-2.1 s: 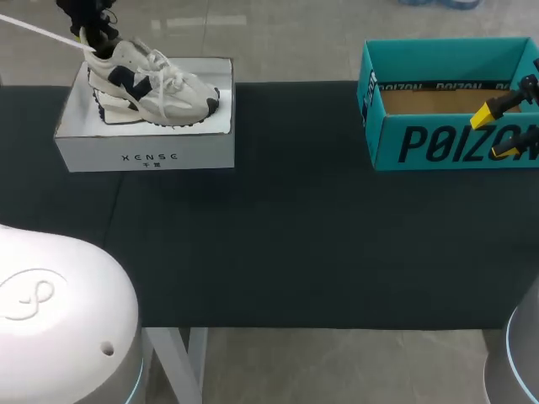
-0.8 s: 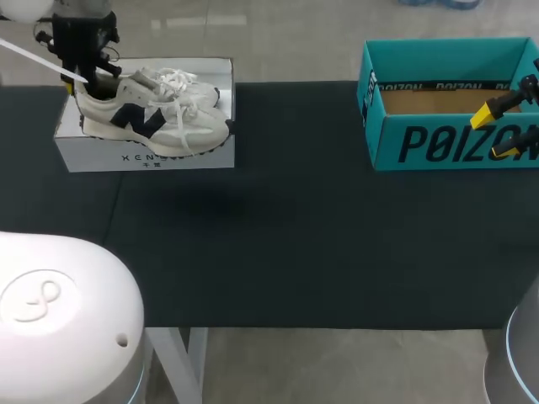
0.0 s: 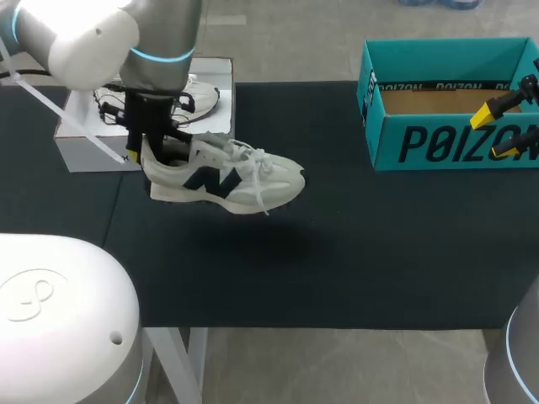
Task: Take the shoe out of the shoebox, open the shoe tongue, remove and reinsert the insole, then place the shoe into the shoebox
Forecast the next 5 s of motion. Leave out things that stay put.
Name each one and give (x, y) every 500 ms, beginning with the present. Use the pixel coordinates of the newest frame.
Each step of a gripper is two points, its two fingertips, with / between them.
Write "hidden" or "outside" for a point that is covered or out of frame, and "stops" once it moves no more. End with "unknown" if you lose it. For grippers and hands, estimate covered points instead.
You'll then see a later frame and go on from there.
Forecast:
white sneaker with black logo: (221, 175) (266, 205) (300, 205) (303, 209) (307, 213) stops
left gripper: (136, 162)/(153, 163) (183, 195)/(200, 194) (220, 197)/(237, 197) (221, 194)/(246, 199) (222, 192)/(254, 202) (188, 160)/(224, 185) (167, 147)/(186, 176) (184, 147)/(186, 179) (202, 146)/(190, 186) (204, 151)/(188, 192) (200, 152)/(189, 190)

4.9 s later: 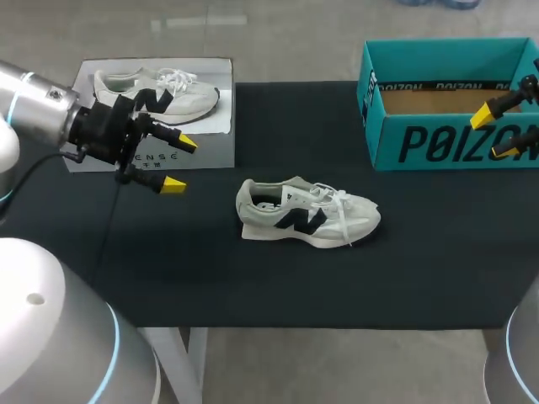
left gripper: (198, 148)/(186, 187) (206, 164)/(198, 200) (211, 174)/(205, 208) (218, 184)/(218, 220) (231, 194)/(233, 232) (236, 191)/(239, 227) (241, 190)/(246, 225) (249, 191)/(253, 227) (256, 193)/(259, 229) (260, 194)/(263, 231) (259, 195)/(262, 231)

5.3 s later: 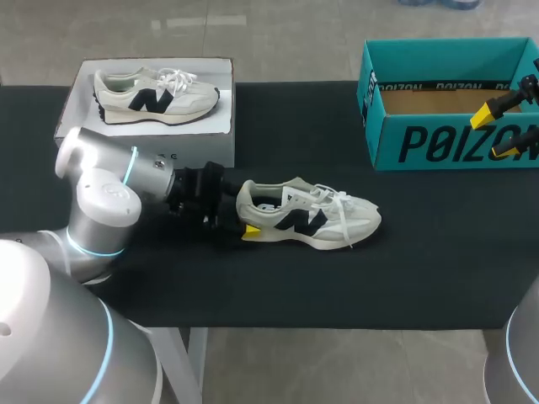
right gripper: (472, 126)/(494, 154) (431, 112)/(459, 145) (367, 103)/(406, 132) (346, 110)/(390, 130) (327, 115)/(373, 131) (305, 122)/(351, 134) (279, 146)/(324, 157) (263, 153)/(307, 163) (264, 155)/(308, 164) (264, 161)/(310, 167) (265, 187)/(311, 190)

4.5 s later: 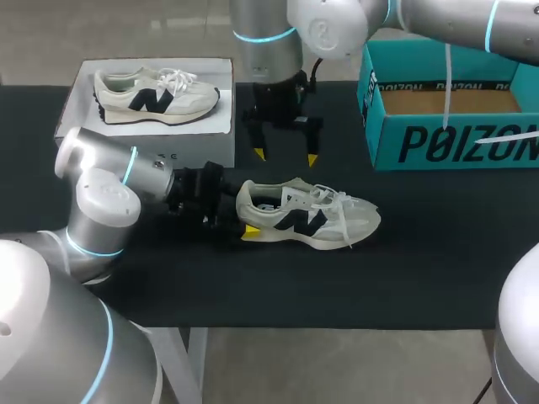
right gripper: (264, 161)/(310, 167) (265, 187)/(311, 190) (275, 206)/(320, 209) (291, 199)/(331, 203) (307, 193)/(343, 197) (325, 197)/(332, 199) (343, 199)/(349, 201) (355, 208)/(365, 214) (340, 196)/(370, 212) (312, 151)/(354, 174) (300, 152)/(342, 174)

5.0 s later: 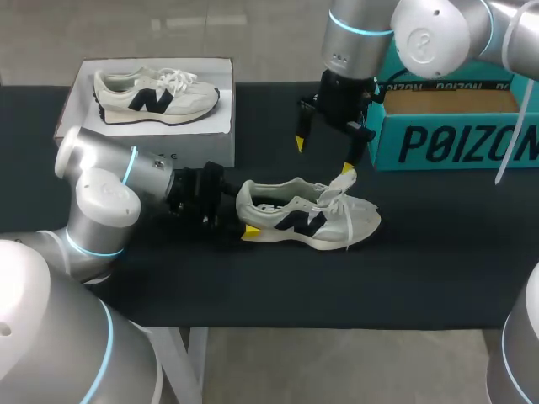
right gripper: (300, 152)/(342, 174) (281, 147)/(323, 170) (282, 151)/(328, 163) (295, 146)/(339, 142) (298, 152)/(331, 139) (293, 154)/(313, 155) (288, 156)/(295, 170) (285, 158)/(281, 183) (284, 158)/(280, 183) (286, 180)/(284, 204) (285, 203)/(283, 226)

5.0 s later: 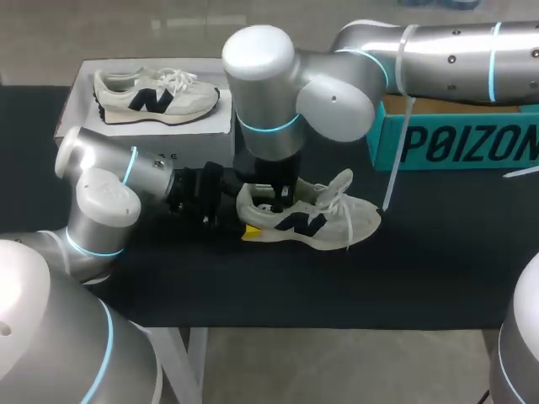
right gripper: (285, 203)/(283, 226) (291, 204)/(289, 225) (297, 205)/(295, 225) (303, 206)/(302, 225) (299, 210)/(297, 225) (298, 213)/(296, 222) (293, 212)/(292, 220) (289, 209)/(288, 216) (289, 207)/(289, 214) (292, 207)/(293, 214) (296, 206)/(296, 213)

